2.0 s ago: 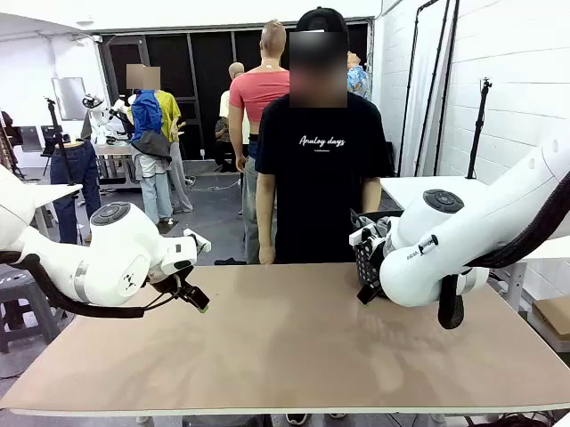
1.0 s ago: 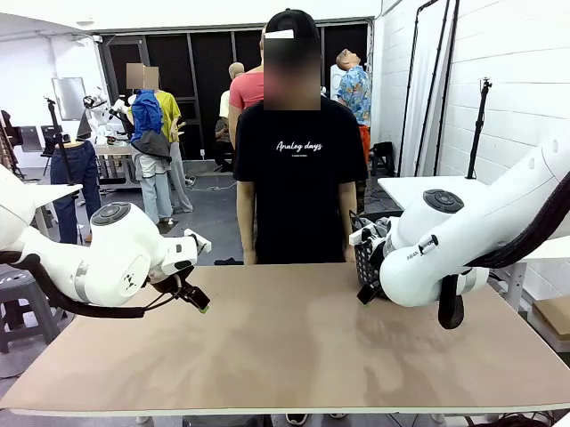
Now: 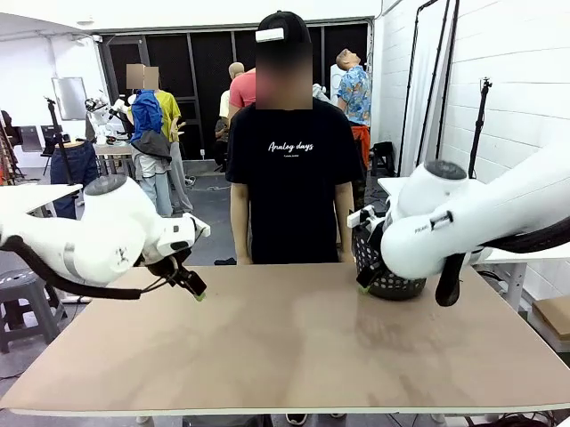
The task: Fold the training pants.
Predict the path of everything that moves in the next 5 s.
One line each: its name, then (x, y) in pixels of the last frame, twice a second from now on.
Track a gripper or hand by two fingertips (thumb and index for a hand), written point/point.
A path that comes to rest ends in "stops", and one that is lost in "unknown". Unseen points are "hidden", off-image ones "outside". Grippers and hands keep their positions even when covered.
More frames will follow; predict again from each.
gray training pants: (394, 253) (394, 253) (394, 253) (394, 253) (394, 253) (394, 253) (394, 254) (393, 241) (349, 171) (265, 135) (278, 189)
hand on the left: (250, 271)/(247, 280) (255, 258)/(252, 267) (277, 252)/(273, 262) (326, 234)/(327, 240) (385, 206)/(395, 203) (403, 246)/(412, 248) (402, 248)/(412, 250) (407, 220)/(419, 219) (334, 120)/(341, 114) (215, 71)/(212, 58) (271, 178)/(280, 188)
hand on the right: (341, 266)/(345, 275) (344, 255)/(347, 265) outside outside outside outside outside outside outside outside (310, 157)/(307, 153)
robot's left gripper: (201, 298)/(176, 283) (196, 266)/(171, 252) (196, 246)/(170, 231) (196, 240)/(169, 223) stops
robot's right gripper: (387, 271)/(363, 288) (401, 238)/(375, 255) (404, 225)/(377, 242) stops

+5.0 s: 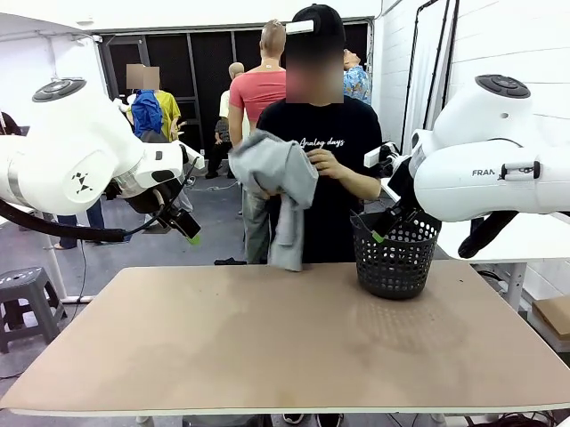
gray training pants: (278, 189) (289, 215) (294, 218) (296, 240) (298, 259) (297, 268) (298, 307) (297, 302) (276, 227) (281, 214) (286, 220)
hand on the left: (271, 178)/(280, 188) (265, 183)/(272, 190) (277, 200)/(285, 210) (285, 168)/(294, 177) (263, 149)/(265, 156) (257, 155)/(258, 162) (262, 208)/(263, 220) (252, 209)/(252, 218) (217, 118)/(221, 133) (217, 77)/(210, 92) (247, 84)/(238, 94)
hand on the right: (310, 157)/(307, 153) (297, 172)/(290, 167) (307, 148)/(301, 147) (289, 145)/(283, 148) (314, 173)/(309, 181) (334, 179)/(329, 186) (335, 217)/(330, 228) (323, 211)/(322, 220) (328, 121)/(325, 133) (332, 78)/(321, 90) (311, 85)/(308, 100)

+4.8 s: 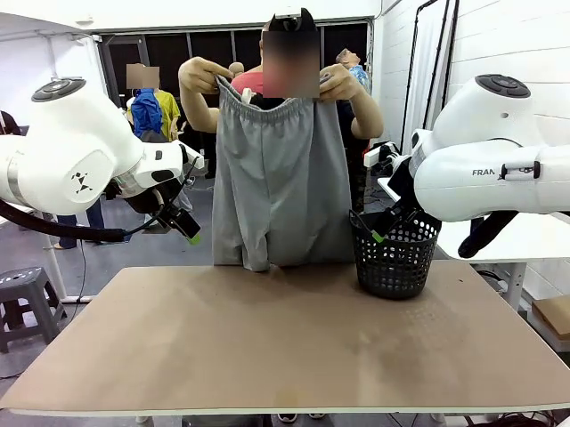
gray training pants: (281, 216) (294, 227) (295, 227) (295, 227) (296, 228) (293, 225) (287, 223) (284, 222) (285, 218) (285, 212) (282, 207)
hand on the left: (230, 74)/(219, 85) (273, 99)/(267, 107) (272, 100)/(270, 108) (272, 102)/(273, 110) (272, 103)/(275, 111) (276, 95)/(282, 104) (277, 89)/(284, 99) (275, 88)/(277, 100) (275, 82)/(275, 97) (276, 73)/(277, 88) (277, 66)/(277, 80)
hand on the right: (321, 72)/(314, 87) (296, 103)/(297, 119) (300, 103)/(297, 116) (303, 102)/(297, 113) (307, 101)/(297, 110) (323, 184)/(323, 199) (323, 235)/(323, 249) (319, 242)/(316, 256) (321, 244)/(317, 256) (323, 251)/(319, 261) (322, 257)/(321, 267)

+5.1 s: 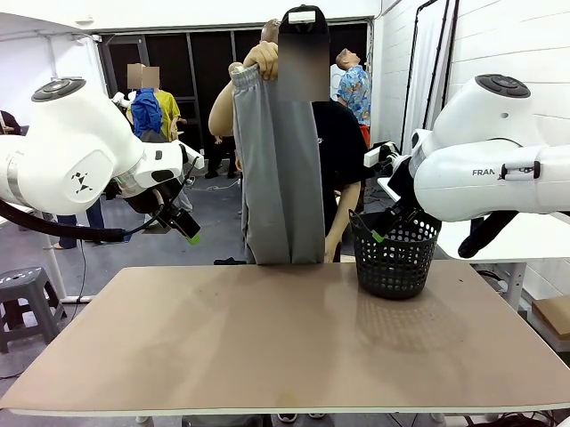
hand on the left: (277, 64)/(277, 78) (282, 81)/(281, 95) (287, 98)/(285, 112) (287, 112)/(286, 126) (280, 121)/(281, 134) (278, 124)/(277, 140) (294, 115)/(286, 135) (320, 124)/(292, 150) (328, 133)/(295, 159) (328, 139)/(296, 161) (315, 143)/(297, 162)
hand on the right: (322, 258)/(322, 269) (314, 199)/(310, 209) (307, 140)/(299, 149) (301, 110)/(290, 119) (297, 124)/(286, 133) (321, 183)/(322, 197) (342, 220)/(346, 233) outside outside outside outside
robot's left gripper: (196, 241)/(170, 224) (196, 241)/(170, 224) (196, 241)/(170, 224) (196, 241)/(170, 224) (196, 241)/(170, 224) (196, 241)/(170, 224) (196, 241)/(170, 224) (196, 241)/(170, 224) (196, 241)/(170, 224) (196, 241)/(169, 224) (176, 247)/(163, 221)
robot's right gripper: (404, 220)/(377, 238) (404, 220)/(377, 238) (404, 220)/(377, 238) (404, 220)/(377, 238) (404, 220)/(377, 238) (404, 220)/(377, 238) (404, 220)/(377, 238) (404, 220)/(377, 238) (404, 220)/(377, 238) (404, 220)/(377, 238) (406, 210)/(394, 237)

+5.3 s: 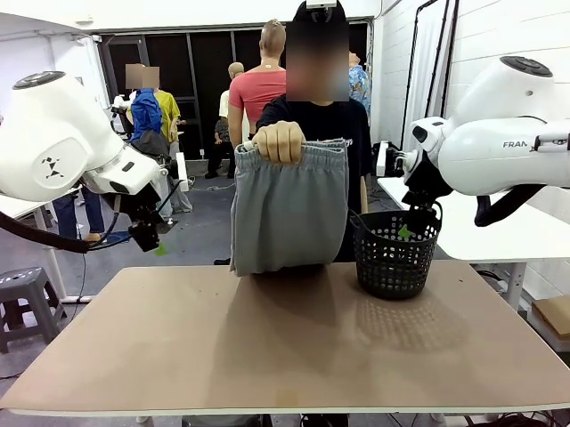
hand on the left: (308, 146)/(298, 162) (308, 147)/(299, 162) (308, 148)/(299, 163) (308, 150)/(299, 165) (308, 151)/(299, 166) (309, 152)/(301, 167) (311, 153)/(303, 169) (312, 154)/(305, 170) (313, 155)/(306, 171) stops
robot's left gripper: (162, 253)/(161, 224) (152, 261)/(159, 231) (154, 260)/(161, 230) (170, 263)/(178, 234) (188, 261)/(197, 232) (207, 255)/(214, 226) (219, 247)/(224, 219) (231, 239)/(232, 212) (240, 237)/(244, 210) (242, 236)/(245, 209) (258, 227)/(259, 202)
robot's right gripper: (406, 206)/(403, 235) (405, 215)/(408, 245) (403, 213)/(406, 243) (382, 223)/(386, 252) (373, 225)/(377, 252) (360, 221)/(362, 247) (346, 221)/(349, 246) (342, 218)/(347, 243) (337, 212)/(342, 237) (338, 213)/(342, 237) (328, 202)/(331, 226)

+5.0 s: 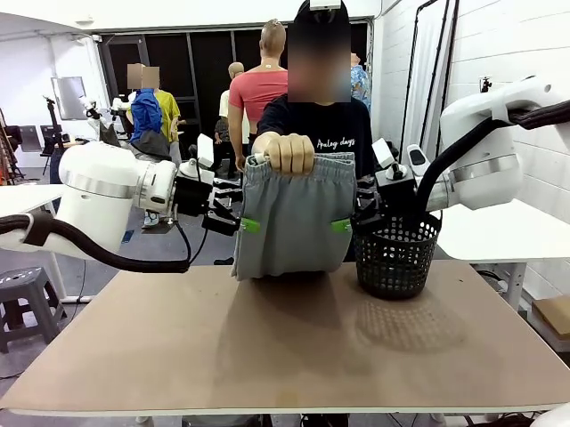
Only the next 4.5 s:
hand on the left: (314, 157)/(308, 173) (315, 159)/(309, 175) (314, 157)/(307, 173) (315, 155)/(308, 172) (326, 154)/(310, 173) (337, 154)/(309, 176) (334, 154)/(310, 167) (319, 143)/(301, 131) outside outside
robot's left gripper: (258, 227)/(259, 202) (273, 226)/(274, 200) (276, 216)/(277, 192) (282, 214)/(283, 191) (287, 205)/(288, 192) (288, 197)/(288, 196) (287, 199)/(287, 198) stops
robot's right gripper: (328, 202)/(331, 226) (320, 205)/(325, 229) (318, 197)/(325, 221) (313, 189)/(321, 212) (311, 192)/(315, 206) (310, 198)/(311, 200) stops

